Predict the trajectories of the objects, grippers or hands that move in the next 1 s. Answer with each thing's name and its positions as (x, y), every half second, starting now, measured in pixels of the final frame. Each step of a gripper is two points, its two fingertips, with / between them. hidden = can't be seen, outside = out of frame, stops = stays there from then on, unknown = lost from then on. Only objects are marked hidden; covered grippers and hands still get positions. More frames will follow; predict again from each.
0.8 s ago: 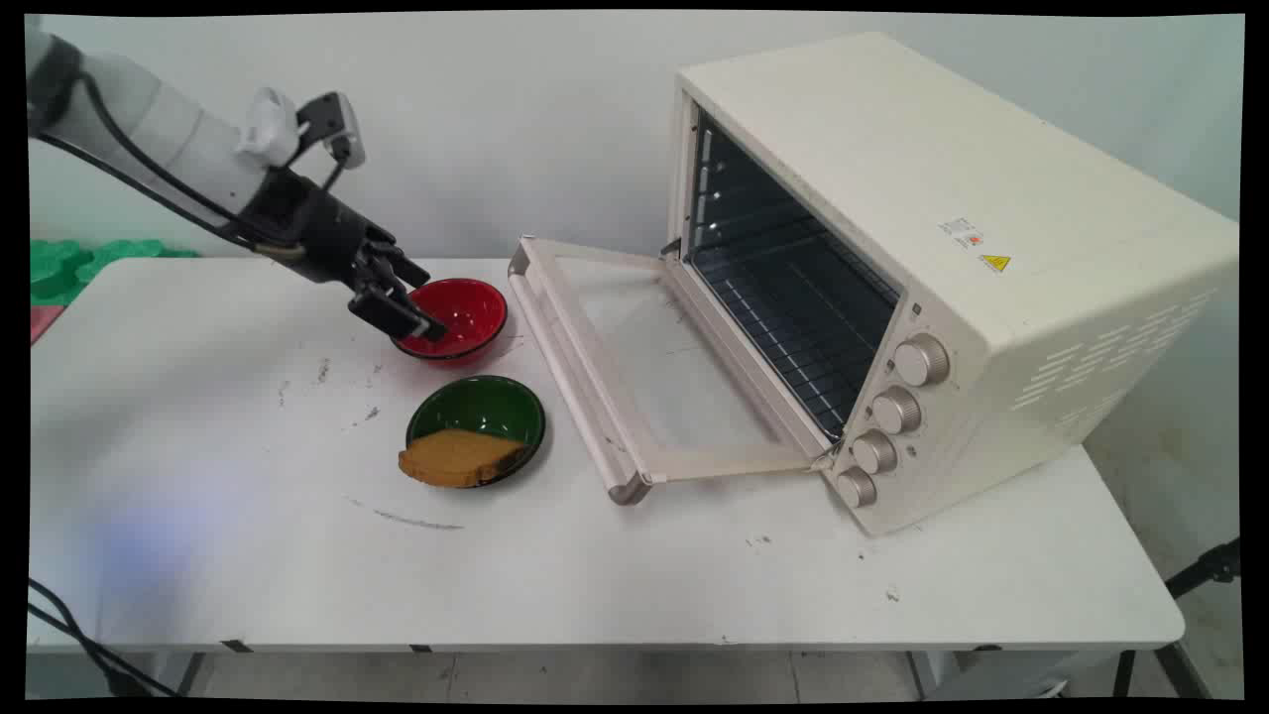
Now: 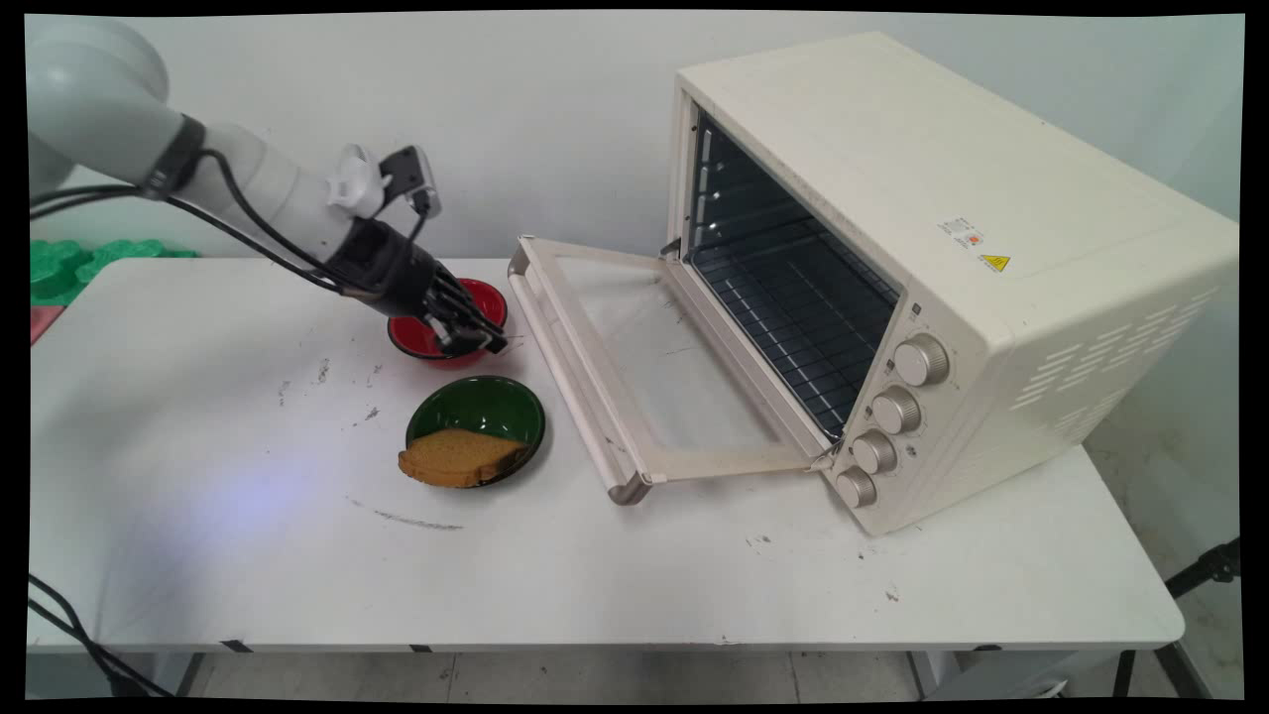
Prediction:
robot gripper: (500, 349)/(504, 339) (521, 360)/(527, 350) (549, 351)/(551, 341)

